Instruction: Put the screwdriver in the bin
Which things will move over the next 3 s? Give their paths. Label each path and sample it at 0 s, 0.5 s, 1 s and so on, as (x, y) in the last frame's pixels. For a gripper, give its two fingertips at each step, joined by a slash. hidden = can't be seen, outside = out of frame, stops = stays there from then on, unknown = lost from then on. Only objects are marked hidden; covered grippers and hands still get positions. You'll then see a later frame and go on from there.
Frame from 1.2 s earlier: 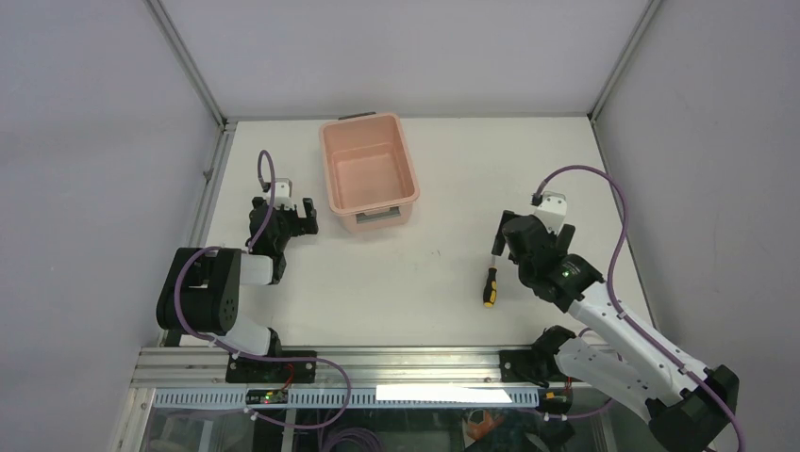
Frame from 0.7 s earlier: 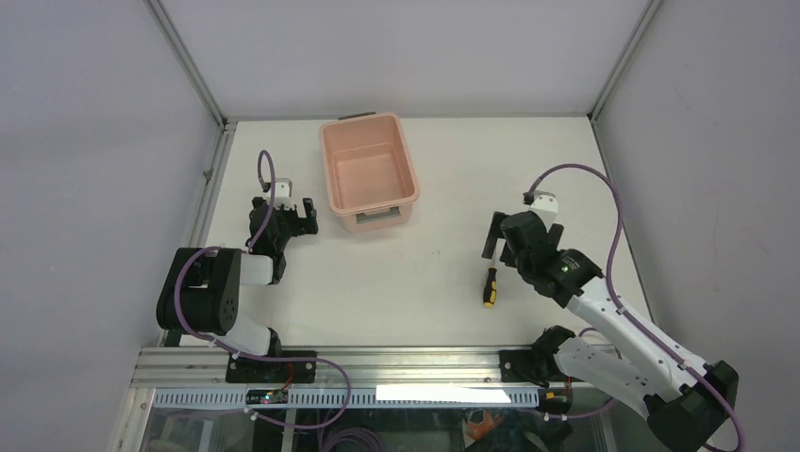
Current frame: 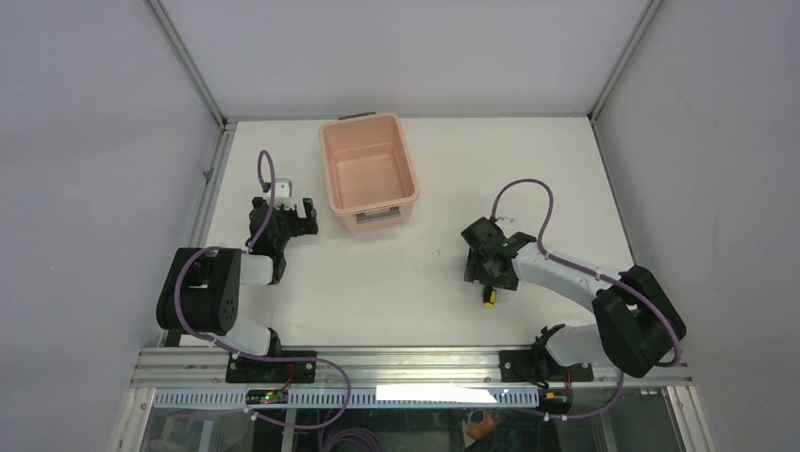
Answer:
black and yellow screwdriver: (491, 282) (489, 257) (430, 203) (382, 165) hidden hidden (369, 191)
right gripper: (469, 280)/(512, 288) (483, 262)/(494, 264) (426, 213)/(438, 212) (374, 185)/(385, 183) (361, 200)/(377, 197) (357, 190)/(394, 183) (376, 158)/(436, 149)

